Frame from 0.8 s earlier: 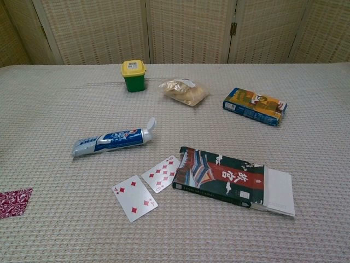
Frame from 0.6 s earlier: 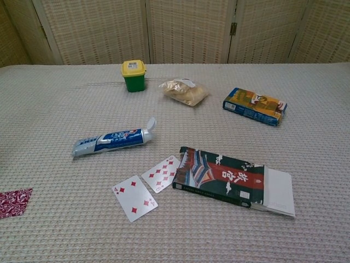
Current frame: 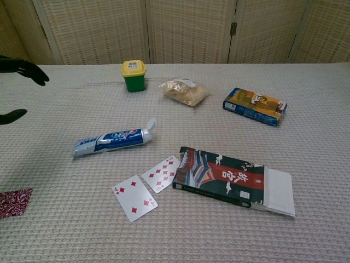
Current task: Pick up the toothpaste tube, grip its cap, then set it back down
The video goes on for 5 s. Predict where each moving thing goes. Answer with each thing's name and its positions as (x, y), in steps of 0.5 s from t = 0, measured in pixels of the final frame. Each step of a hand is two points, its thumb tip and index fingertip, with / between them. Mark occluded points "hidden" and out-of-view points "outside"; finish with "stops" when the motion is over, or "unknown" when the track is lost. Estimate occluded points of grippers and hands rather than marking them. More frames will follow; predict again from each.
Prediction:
blue and white toothpaste tube: (114, 140) (114, 140) (116, 140) (116, 141) (115, 132) (124, 121) (143, 111) (149, 110) (149, 108) (148, 103) (144, 97)
left robot hand: (26, 111)/(45, 85) (91, 138)/(110, 108) (95, 148)/(112, 121) (97, 148)/(107, 131) (99, 142)/(105, 126) (107, 134)/(111, 117) (121, 127)/(127, 106) (127, 127)/(133, 104) (126, 122)/(132, 101) (123, 113)/(128, 94) (119, 106)/(124, 87)
right robot hand: outside outside outside outside outside outside (305, 85)/(266, 49) (239, 99)/(204, 67) (230, 110)/(198, 80) (235, 114)/(203, 84) (237, 113)/(206, 84)

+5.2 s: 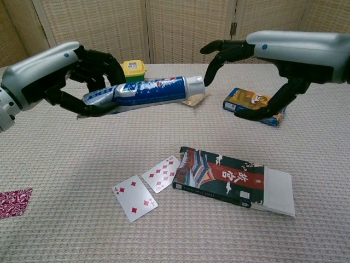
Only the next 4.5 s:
blue and white toothpaste tube: (142, 95) (145, 78) (152, 66) (154, 58) (151, 56) (148, 58) (133, 87) (102, 118) (92, 133) (92, 135)
left robot hand: (119, 104)/(124, 85) (118, 93)/(121, 71) (125, 83)/(127, 60) (127, 76)/(128, 52) (127, 74)/(126, 50) (125, 76)/(124, 53) (113, 99)/(115, 80) (90, 124)/(91, 110) (68, 124)/(74, 107) (46, 105)/(59, 80)
right robot hand: (235, 113)/(206, 85) (239, 71)/(220, 22) (196, 56)/(188, 22) (169, 38)/(173, 21) (164, 25)/(166, 14) (171, 19)/(168, 10) outside (303, 15)/(328, 0) (320, 32)/(347, 0) outside

